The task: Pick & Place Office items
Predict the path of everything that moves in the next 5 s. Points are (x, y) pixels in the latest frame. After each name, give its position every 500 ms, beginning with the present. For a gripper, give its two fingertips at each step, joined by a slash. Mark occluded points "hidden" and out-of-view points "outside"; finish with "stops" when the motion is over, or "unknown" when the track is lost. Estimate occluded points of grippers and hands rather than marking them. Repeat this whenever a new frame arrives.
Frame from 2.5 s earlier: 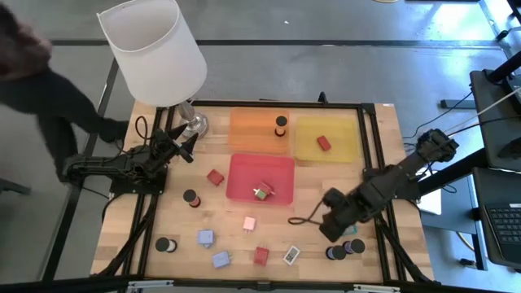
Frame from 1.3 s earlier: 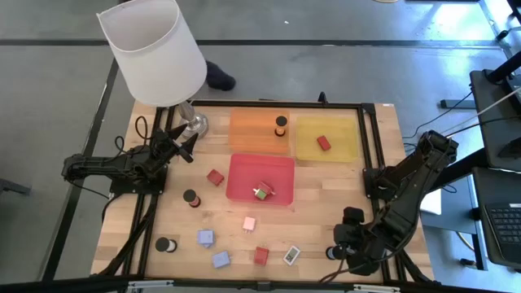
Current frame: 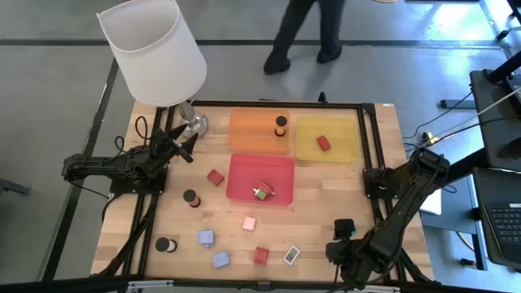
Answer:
blue thread spool with black ends: (335, 252) (325, 240) (316, 227) (307, 214) hidden hidden hidden hidden hidden hidden (279, 138)
robot's right gripper: (338, 262)/(335, 240) (340, 262)/(337, 244) (338, 259)/(338, 246) (314, 218)/(317, 206) (286, 152)/(295, 146) (274, 138)/(283, 134) (277, 136)/(287, 132) (277, 142)/(286, 137) (277, 140)/(288, 133) (286, 135)/(297, 126) (333, 168)/(340, 155)

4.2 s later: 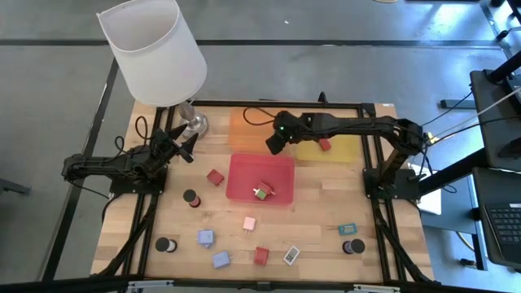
purple thread spool with black ends: (353, 247) (353, 247) (353, 247) (353, 247) (353, 247) (353, 251) (353, 265) stops
robot's right gripper: (274, 139)/(285, 131) (311, 146)/(320, 134) (341, 182)/(346, 168) (342, 217)/(342, 202) (342, 226)/(341, 211) (344, 238)/(340, 223) (337, 241)/(334, 226) (346, 235)/(344, 219) (353, 233)/(350, 218) (353, 233)/(350, 219) (354, 237)/(352, 231)

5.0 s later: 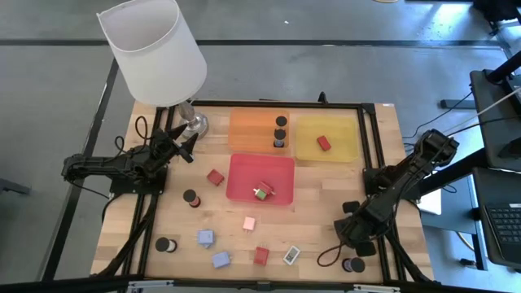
teal rectangular block: hidden hidden (324, 173) hidden hidden hidden hidden (330, 139) (330, 139) hidden hidden
robot's right gripper: (354, 237)/(352, 231) (355, 235)/(355, 232) (338, 208)/(339, 205) (325, 144)/(328, 143) (333, 136)/(336, 136) (332, 140)/(336, 139) (327, 140)/(335, 140) (302, 140)/(309, 137) (291, 160)/(297, 155) (291, 173)/(296, 168) (291, 161)/(296, 156)

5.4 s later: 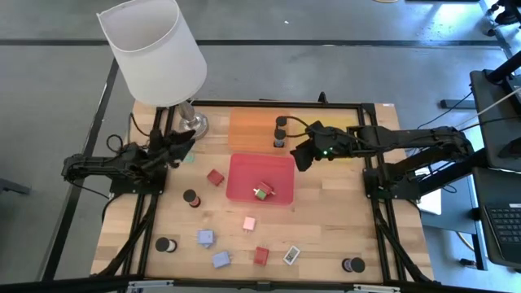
robot's left gripper: (195, 131)/(195, 140) (193, 126)/(191, 134) (197, 131)/(208, 137) (179, 143)/(195, 144) (177, 149)/(194, 149) (176, 150)/(193, 150) (180, 150)/(190, 149) (202, 134)/(212, 134) (246, 119)/(255, 123) (238, 118)/(247, 121) (236, 114)/(246, 119)
robot's right gripper: (291, 152)/(296, 148) (289, 150)/(295, 146) (289, 150)/(295, 146) (290, 146)/(295, 141) (291, 138)/(297, 133) stops

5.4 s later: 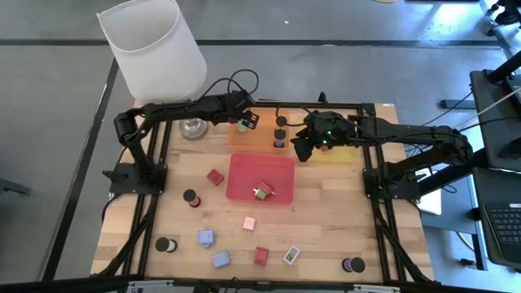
red plug adapter: (215, 177) (215, 177) (215, 177) (215, 177) (215, 177) (216, 176) (220, 165) (241, 163) (249, 169) (252, 177) (252, 183)
robot's left gripper: (237, 111)/(248, 115) (234, 132)/(239, 145) (214, 170)/(207, 182) (218, 170)/(212, 181) (220, 172)/(213, 182) (217, 172)/(211, 181) (219, 159)/(217, 170) (244, 154)/(245, 165) (247, 169)/(250, 179) (249, 174)/(252, 185) (248, 178)/(251, 189)

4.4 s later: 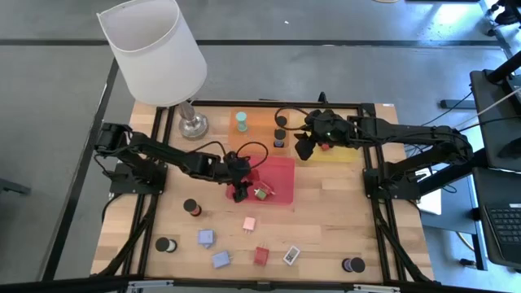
robot's left gripper: (249, 173)/(252, 183) (249, 178)/(251, 188) (249, 178)/(252, 189) (250, 173)/(253, 187) (213, 180)/(222, 193) (195, 188)/(207, 199) (189, 198)/(202, 204) (186, 202)/(198, 207) (189, 203)/(198, 207) (212, 158)/(222, 162) (234, 124)/(244, 128)

